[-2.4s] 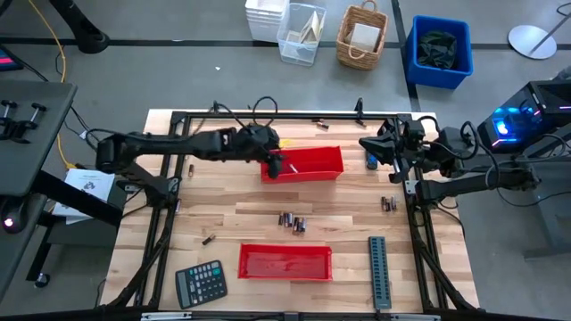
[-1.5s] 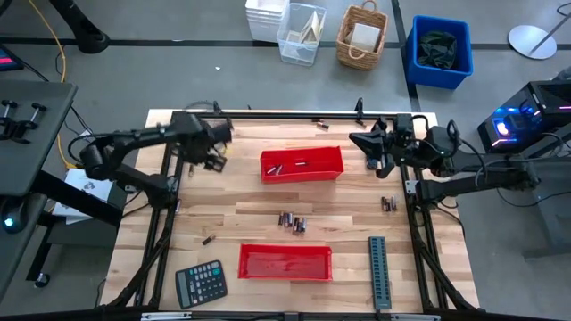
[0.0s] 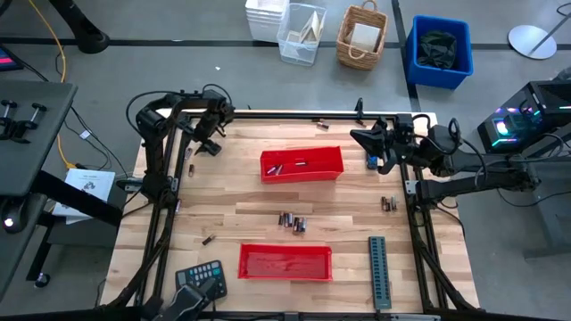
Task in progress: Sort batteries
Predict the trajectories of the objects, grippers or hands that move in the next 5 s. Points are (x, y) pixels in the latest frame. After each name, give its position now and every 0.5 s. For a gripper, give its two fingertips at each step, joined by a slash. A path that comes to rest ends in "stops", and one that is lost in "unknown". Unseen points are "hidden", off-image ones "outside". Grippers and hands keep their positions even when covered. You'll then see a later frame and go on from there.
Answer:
robot's left gripper: (186, 148)/(194, 154) (190, 150)/(195, 155) (188, 148)/(193, 152) (196, 136)/(197, 136) (194, 134)/(194, 134) (180, 153)/(180, 153) (192, 146)/(192, 146) (189, 142)/(189, 142) (194, 142)/(194, 142) (196, 149)/(196, 149) (203, 158)/(203, 158)
robot's right gripper: (350, 132)/(350, 132) (350, 139)/(350, 139) (350, 141)/(350, 141) (349, 142)/(349, 142) (347, 146)/(347, 146) (347, 142)/(347, 142) stops

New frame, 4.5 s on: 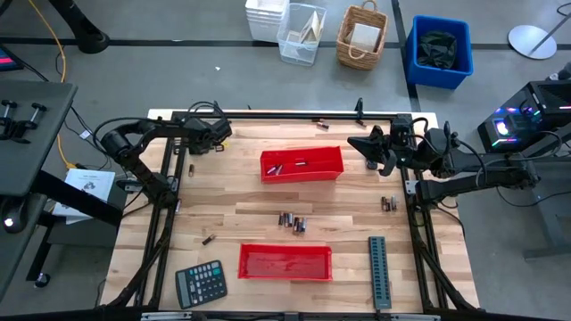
slim silver battery: (191, 154) (190, 156) hidden hidden (193, 159) (191, 165) hidden hidden hidden (289, 168) (290, 166)
black and copper battery: (191, 170) (191, 170) (191, 170) (191, 170) (191, 170) (191, 175) (189, 185) stops
robot's left gripper: (196, 149)/(196, 149) (203, 158)/(203, 158) (199, 158)/(199, 158) (189, 155)/(190, 158) (195, 155)/(196, 165) (197, 164)/(197, 165) (229, 153)/(229, 155) (276, 154)/(277, 156) (230, 154)/(239, 164) (190, 195)/(198, 203) (194, 200)/(201, 207)
robot's right gripper: (348, 140)/(348, 140) (348, 140)/(348, 140) (351, 135)/(351, 135) (351, 133)/(351, 133) (351, 132)/(351, 132) (344, 136)/(344, 136) (363, 130)/(363, 130) stops

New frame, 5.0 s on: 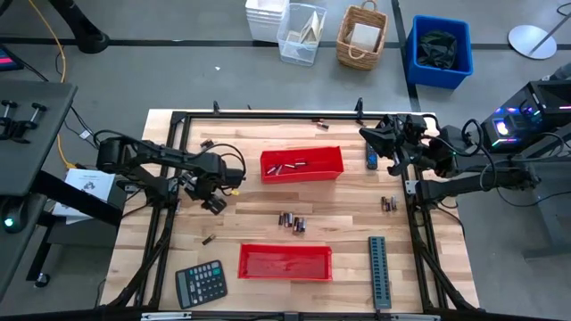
robot's left gripper: (194, 200)/(201, 207) (182, 205)/(186, 211) (173, 200)/(173, 200) (185, 204)/(185, 204) (182, 205)/(182, 205) (179, 211)/(179, 211) (170, 227)/(170, 227) (177, 209)/(177, 209) (204, 197)/(204, 197) (189, 187)/(190, 190) (192, 181)/(195, 192)
robot's right gripper: (360, 130)/(360, 130) (357, 132)/(357, 132) (357, 133)/(357, 133) (356, 133)/(356, 133) (357, 133)/(357, 133) (357, 131)/(357, 131) (356, 131)/(356, 131) (350, 133)/(350, 133) stops

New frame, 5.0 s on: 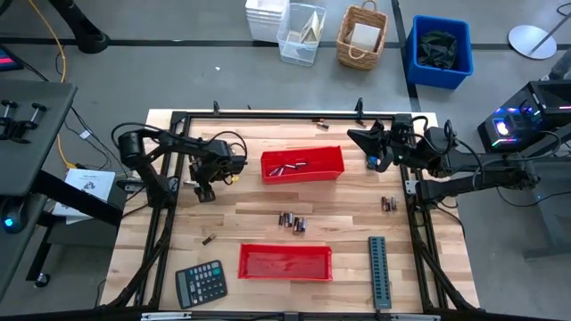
black and copper battery: (189, 183) (192, 177) (204, 182) hidden hidden hidden (276, 170) stops
black and copper battery: hidden hidden (260, 135) (267, 130) (276, 124) (281, 123) stops
robot's left gripper: (192, 181)/(195, 192) (195, 177)/(195, 186) (202, 180)/(202, 182) (251, 152)/(252, 154) (285, 157)/(288, 161) (270, 152)/(276, 164) (241, 154)/(248, 162) (243, 158)/(248, 170) stops
robot's right gripper: (348, 131)/(348, 131) (348, 131)/(348, 131) (348, 133)/(348, 133) (361, 122)/(361, 122) (361, 118)/(361, 118) (337, 158)/(337, 158) (321, 227)/(323, 226) (307, 217)/(312, 215) (304, 218)/(310, 218) stops

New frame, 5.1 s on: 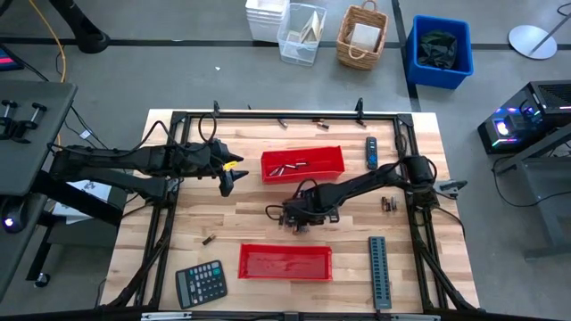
slim dark battery: (305, 226) (309, 226) hidden hidden hidden (281, 170) stops
small copper-topped battery: (388, 206) (388, 206) (388, 206) (388, 206) (388, 206) (388, 206) (388, 206) (391, 208) (397, 210) stops
robot's right gripper: (304, 223)/(309, 223) (308, 222)/(311, 221) (310, 174)/(312, 174) (306, 154)/(314, 152) (312, 203)/(321, 198) (372, 212)/(383, 208) (374, 199)/(384, 199) (376, 204)/(386, 204) (373, 206)/(375, 206) (312, 231)/(313, 230) (306, 265)/(308, 257)

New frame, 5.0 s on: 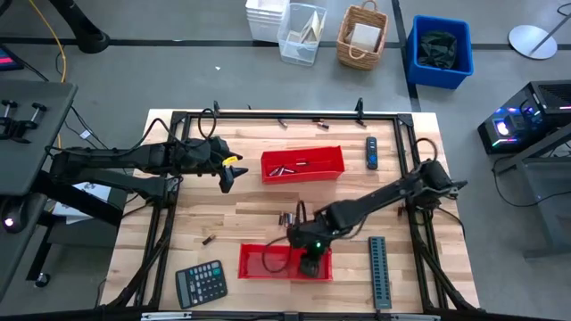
small copper-topped battery: (400, 211) hidden hidden hidden hidden hidden (347, 159) (343, 150) (339, 144) (337, 141) hidden
robot's right gripper: (306, 265)/(308, 257) (365, 217)/(377, 212) (384, 208)/(397, 214) (393, 208)/(405, 213) (390, 205)/(402, 209) (373, 205)/(384, 208) (358, 188)/(368, 190) (350, 129)/(360, 130) (339, 138)/(348, 140) (338, 139)/(346, 144) (334, 145)/(342, 151)

